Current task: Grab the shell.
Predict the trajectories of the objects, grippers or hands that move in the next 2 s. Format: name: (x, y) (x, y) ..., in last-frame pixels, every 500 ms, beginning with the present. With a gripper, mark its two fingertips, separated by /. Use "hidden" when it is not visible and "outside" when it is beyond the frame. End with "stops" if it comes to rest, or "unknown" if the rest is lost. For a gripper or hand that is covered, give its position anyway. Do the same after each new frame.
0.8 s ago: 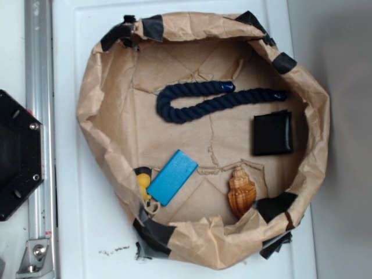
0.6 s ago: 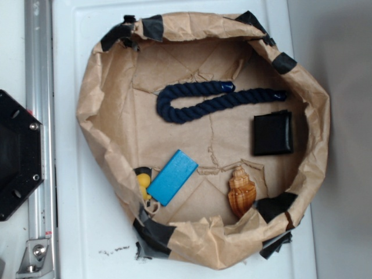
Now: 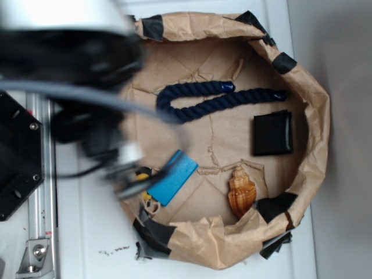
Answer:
orange-brown spiral shell: (242, 193) (242, 193) (242, 193) (228, 201) (208, 186)
yellow rubber duck: (142, 186) (142, 186) (142, 186) (149, 191) (144, 182)
black robot gripper: (61, 110)/(108, 116) (167, 114)/(220, 126) (189, 160)/(247, 163) (191, 176)/(241, 175) (189, 170)/(224, 169)

